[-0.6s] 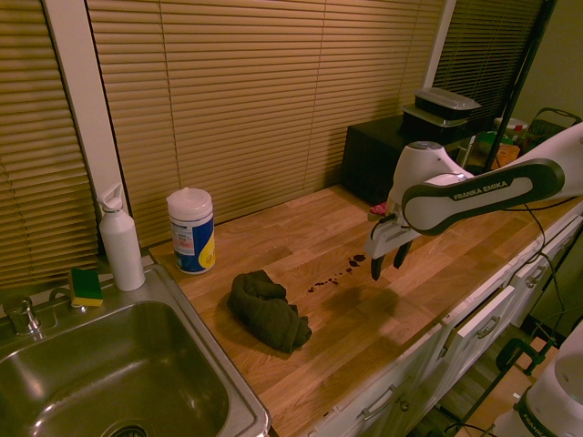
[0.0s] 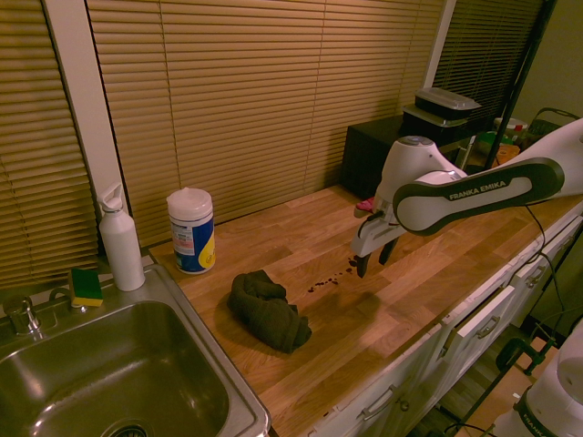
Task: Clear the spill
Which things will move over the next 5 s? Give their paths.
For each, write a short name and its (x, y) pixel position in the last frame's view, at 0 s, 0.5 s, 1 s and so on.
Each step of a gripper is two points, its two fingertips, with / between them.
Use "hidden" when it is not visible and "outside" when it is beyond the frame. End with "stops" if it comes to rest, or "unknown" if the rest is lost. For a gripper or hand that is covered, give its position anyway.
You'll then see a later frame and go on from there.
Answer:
dark green towel: (268, 311) (268, 311) (268, 311) (268, 311) (268, 311) (269, 312) (271, 312) (280, 305) (296, 292) (319, 277) (351, 261)
gripper: (383, 262)/(363, 274) (346, 265)/(325, 279) (309, 268)/(287, 283) (279, 275)/(255, 292) (269, 290)/(245, 308) (272, 296)/(248, 314) (273, 297)/(252, 313) (271, 297)/(263, 302) (291, 282)/(284, 286) (317, 265)/(311, 268) (354, 249)/(347, 252)

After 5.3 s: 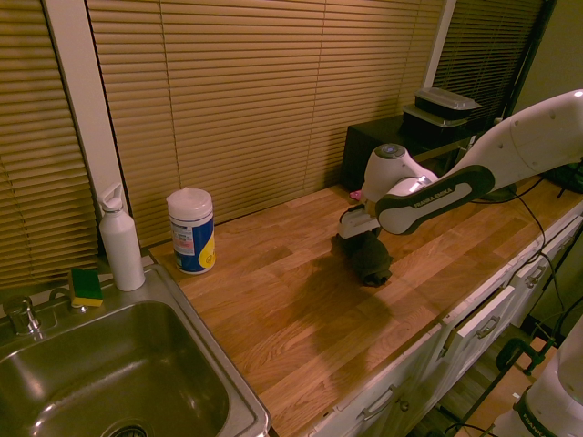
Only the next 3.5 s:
dark green towel: (365, 255) (357, 260) (349, 265) (340, 270) (320, 282) (299, 293) (281, 303) (278, 306)
gripper: (369, 243)/(362, 245) (395, 228)/(388, 230) (371, 238)/(364, 241) (337, 258)/(330, 261) (307, 274)/(300, 278) (289, 275)/(281, 280) (276, 289)/(268, 294) (274, 288)/(266, 293)

